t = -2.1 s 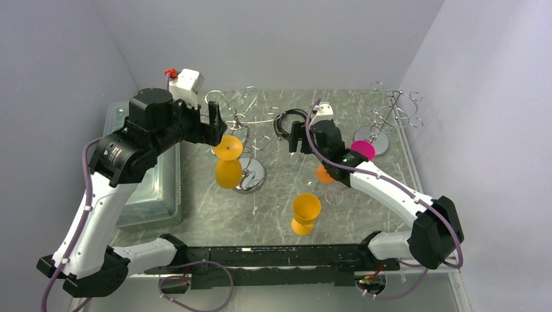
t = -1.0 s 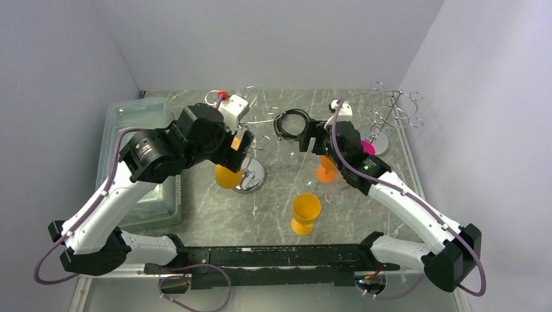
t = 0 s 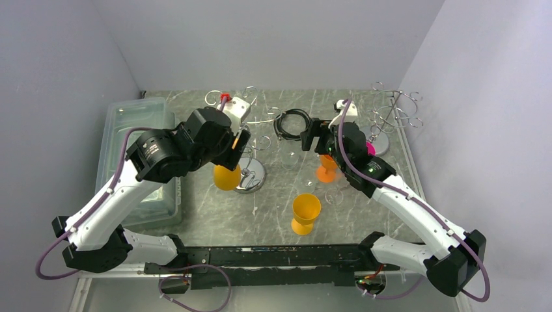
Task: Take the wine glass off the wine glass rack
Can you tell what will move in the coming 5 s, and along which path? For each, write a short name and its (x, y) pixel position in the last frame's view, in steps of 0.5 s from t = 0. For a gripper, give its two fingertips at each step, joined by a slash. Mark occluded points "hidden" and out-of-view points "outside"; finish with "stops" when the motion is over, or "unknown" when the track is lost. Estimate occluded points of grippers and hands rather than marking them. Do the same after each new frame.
yellow plastic wine glass: (228, 164) (225, 164) (221, 163) (225, 157) (231, 151) (234, 155) (228, 158) (236, 156) (245, 154) stops
robot's left gripper: (217, 140)/(239, 153) (213, 139)/(235, 151) (206, 141)/(229, 153) (204, 130)/(229, 140) (218, 125)/(241, 136) (226, 126)/(249, 137) (235, 134)/(251, 142) (225, 135)/(249, 145) (221, 134)/(251, 146) (218, 128)/(247, 140) (217, 125)/(243, 142)
robot's right gripper: (302, 133)/(325, 133) (302, 133)/(325, 133) (302, 133)/(325, 134) (300, 134)/(325, 134) (300, 134)/(325, 134) (295, 142)/(318, 137) (291, 151)/(310, 146) (294, 158)/(313, 157) (294, 157)/(313, 156) (293, 156)/(313, 156) (278, 158)/(294, 156)

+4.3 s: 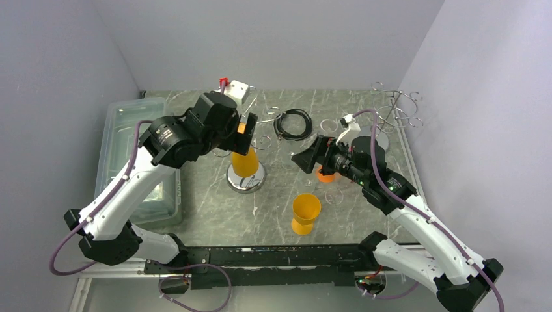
robot's left gripper: (218, 129)/(248, 140) (219, 127)/(245, 142) (220, 120)/(242, 140) (224, 121)/(244, 142) (225, 125)/(244, 145) (227, 126)/(245, 146) (230, 127)/(245, 143) (229, 127)/(244, 143) (227, 126)/(242, 142) (226, 127)/(241, 143) (226, 130)/(241, 147)
robot's right gripper: (293, 157)/(313, 156) (284, 158)/(301, 156) (272, 160)/(287, 159) (264, 161)/(278, 164) stops

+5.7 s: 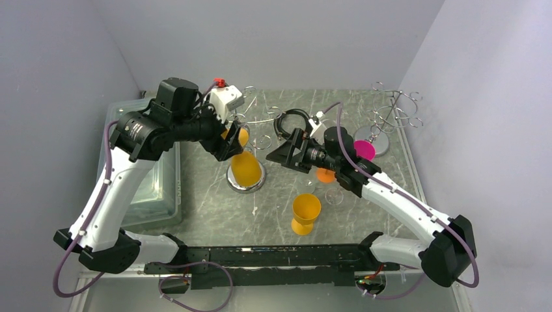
yellow plastic wine glass: (243, 159) (249, 162) (256, 163) (265, 160) (273, 157) (281, 152) (287, 140) (296, 126) (323, 114) (372, 126) hidden
robot's left gripper: (228, 133)/(242, 150) (232, 136)/(245, 153) (238, 135)/(250, 152) (246, 131)/(256, 147) (250, 129)/(261, 142) (256, 123)/(268, 135) (260, 113)/(272, 122) (260, 98)/(271, 100) (254, 95)/(269, 97) (244, 96)/(263, 102) (244, 95)/(263, 102)
robot's right gripper: (267, 156)/(281, 163) (271, 154)/(284, 160) (280, 154)/(295, 160) (287, 155)/(299, 163) (292, 161)/(303, 170) (295, 160)/(302, 171) (299, 147)/(300, 157) (307, 135)/(306, 137) (324, 119)/(324, 119) (381, 128)/(381, 128) (387, 148)/(388, 148)

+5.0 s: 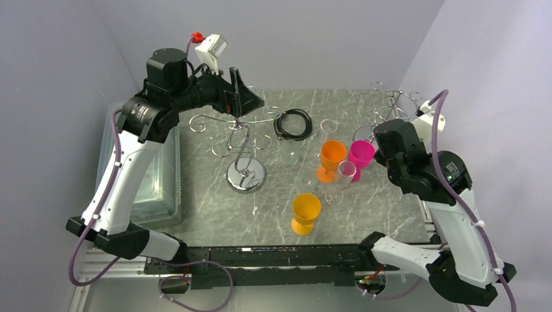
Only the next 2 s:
yellow plastic wine glass: hidden (395, 183) (389, 185) (382, 187) (376, 190)
robot's right gripper: (387, 147)/(387, 147) (387, 178)/(387, 178) (374, 183)/(374, 183) (370, 180)/(376, 183) (369, 163)/(387, 175)

